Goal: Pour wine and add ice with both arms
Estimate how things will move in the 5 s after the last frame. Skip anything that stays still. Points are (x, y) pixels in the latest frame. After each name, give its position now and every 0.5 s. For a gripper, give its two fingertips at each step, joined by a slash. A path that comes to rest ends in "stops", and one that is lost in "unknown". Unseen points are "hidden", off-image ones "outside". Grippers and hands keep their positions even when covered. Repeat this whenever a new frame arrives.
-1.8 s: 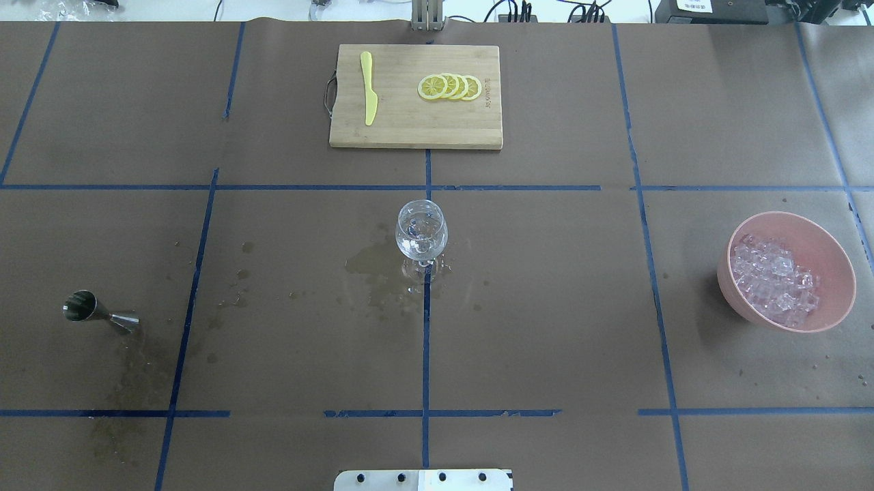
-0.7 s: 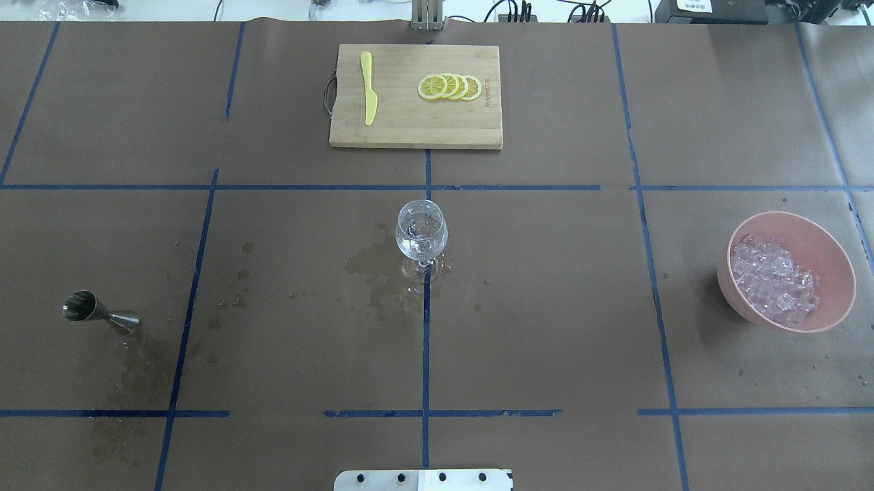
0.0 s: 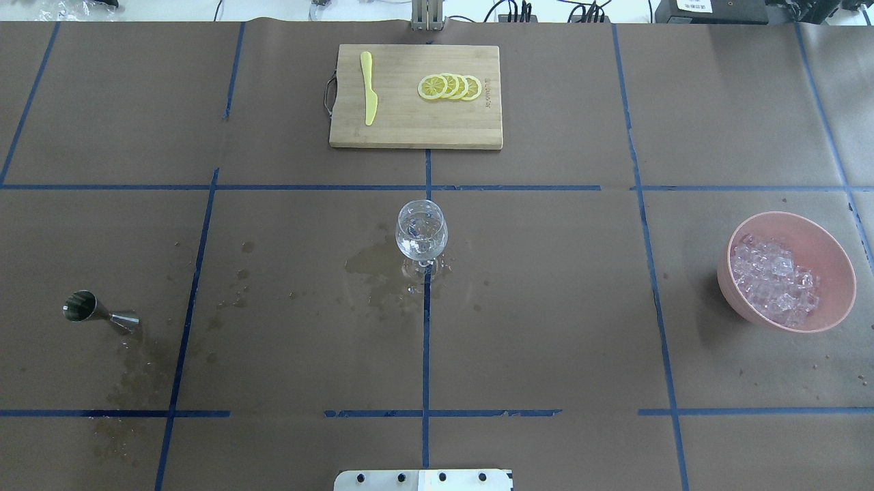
robot's left gripper: outside outside/(38, 274) (14, 304)/(65, 300) (23, 327)/(76, 318) (26, 329)/(81, 319) (59, 348)/(116, 338) (53, 338)/(111, 328) (70, 335)/(125, 326) (71, 331)/(126, 323) (70, 316)/(122, 307) (75, 305)/(125, 295)

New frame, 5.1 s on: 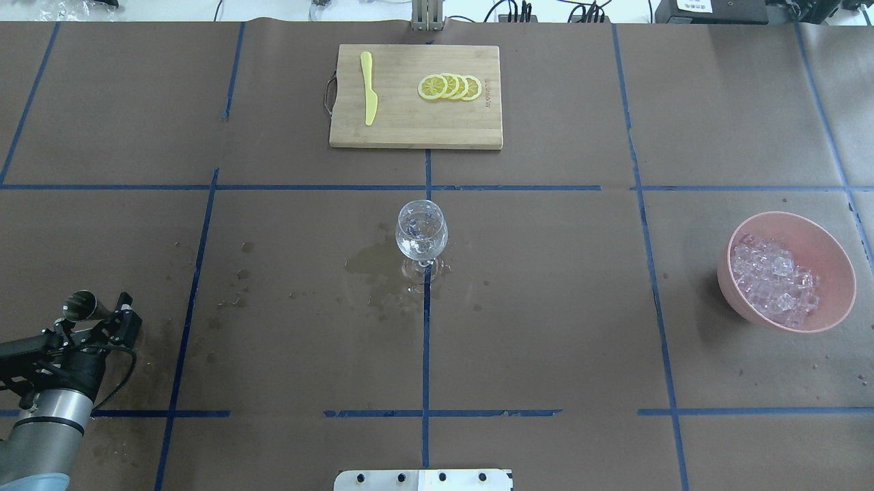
steel jigger: (101, 312) (101, 312) (101, 312) (101, 312) (101, 312) (101, 312) (101, 312) (99, 312) (83, 304) (72, 289) (108, 267)
robot's left gripper: (78, 305)/(127, 295) (89, 303)/(131, 294) (95, 298)/(126, 291) (96, 296)/(123, 291) (98, 296)/(122, 291) (99, 298)/(123, 293) (101, 300)/(124, 296) (108, 300)/(119, 298) (95, 292)/(107, 290) (79, 270)/(92, 268) (121, 252)/(134, 251)

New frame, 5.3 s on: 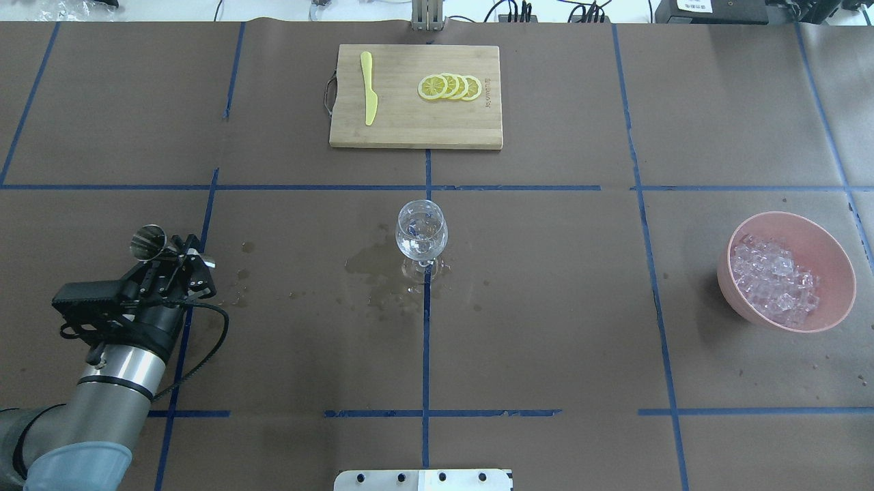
steel jigger: (171, 251) (231, 245) (288, 244) (304, 237) (319, 228) (334, 218) (349, 209) (355, 203) (361, 193) (369, 191) (378, 190)
robot's left gripper: (180, 239)/(193, 238) (243, 230)/(256, 230) (299, 230)/(313, 231) (311, 222)/(325, 224) (318, 203)/(332, 206) (328, 194)/(342, 198) (346, 193)/(360, 198) (352, 187)/(364, 193) (356, 174)/(368, 182) (364, 171)/(373, 179) (370, 169)/(378, 178)

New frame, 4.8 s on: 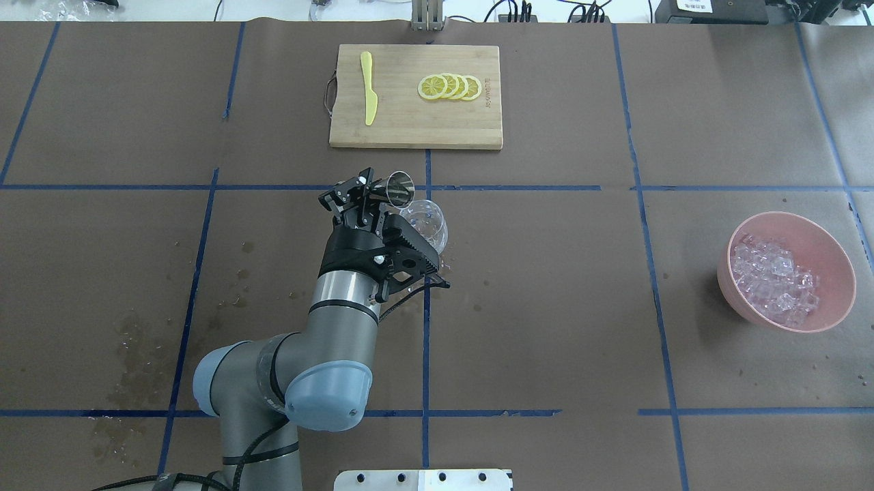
steel jigger: (378, 191) (378, 188) (376, 185) (373, 179) (369, 173) (368, 173) (366, 172) (346, 172) (290, 183) (199, 201) (116, 214)
robot's left gripper: (370, 170)/(378, 179) (371, 167)/(378, 177) (369, 157)/(374, 168) (368, 152)/(372, 163) (365, 144)/(367, 155) (363, 144)/(364, 155) (364, 145)/(367, 156) (342, 141)/(350, 151) (282, 155)/(292, 165) (193, 174)/(205, 183) (117, 183)/(132, 192)
robot's right gripper: outside outside outside outside outside outside outside outside outside outside (860, 173)/outside

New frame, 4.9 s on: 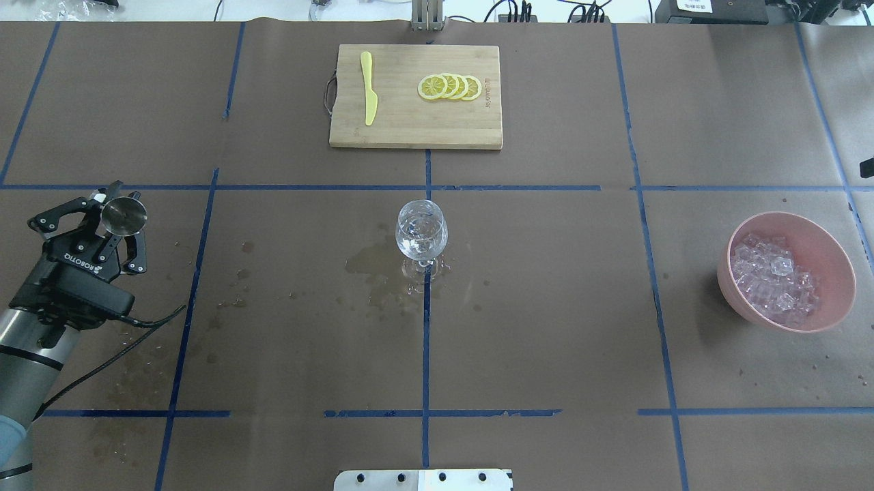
steel jigger: (119, 213) (102, 219) (90, 224) (90, 227) (92, 231) (94, 233) (94, 233) (95, 234) (97, 236) (96, 246) (97, 259)
clear ice cube: (782, 262) (782, 262) (782, 262) (782, 262) (782, 262) (782, 262) (782, 262) (782, 262) (782, 262) (784, 250) (784, 235)
robot's left gripper: (122, 183)/(136, 191) (116, 196)/(131, 202) (106, 204)/(120, 209) (111, 209)/(124, 214) (113, 211)/(126, 216) (115, 213)/(128, 218) (116, 213)/(129, 218) (116, 214)/(129, 218) (117, 215)/(130, 220) (117, 229)/(128, 232) (114, 247)/(125, 249)
robot's right gripper: (862, 172)/outside (831, 188)/outside (769, 222)/(824, 226) (755, 241)/(806, 244) (754, 250)/(802, 253) (755, 258)/(794, 260) (763, 264)/(792, 266) (768, 266)/(788, 268) (776, 264)/(789, 264) (788, 250)/(802, 250) (783, 234)/(796, 234)

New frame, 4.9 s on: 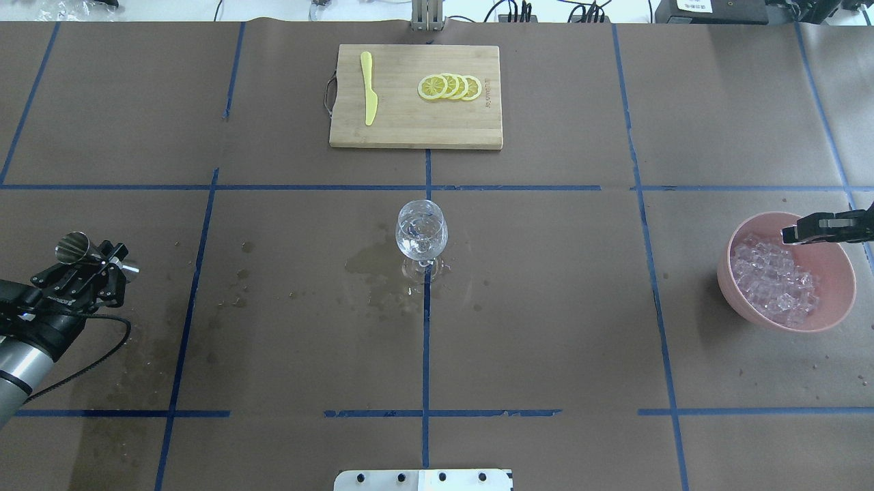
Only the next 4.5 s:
steel jigger: (96, 256) (106, 273) (123, 273) (142, 272) (160, 270) stops
clear ice cube: (785, 236) (778, 226) (775, 223) (773, 222) (770, 220) (770, 219) (769, 218) (768, 216) (759, 209) (750, 201)
robot's left gripper: (114, 245)/(126, 247) (121, 259)/(132, 261) (162, 262)/(173, 264) (181, 263)/(192, 265) (177, 258)/(188, 261) (174, 252)/(185, 254) (173, 251)/(185, 254) (168, 251)/(185, 254) (155, 252)/(194, 260) (141, 259)/(190, 271)
robot's right gripper: (784, 236)/(797, 236) (777, 226)/(790, 226) (772, 221)/(785, 221) (770, 219)/(783, 219) (770, 219)/(783, 219) (770, 220)/(784, 219) (771, 220)/(784, 220) (768, 217)/(781, 217) (759, 210)/(772, 210) (747, 201)/(760, 200)

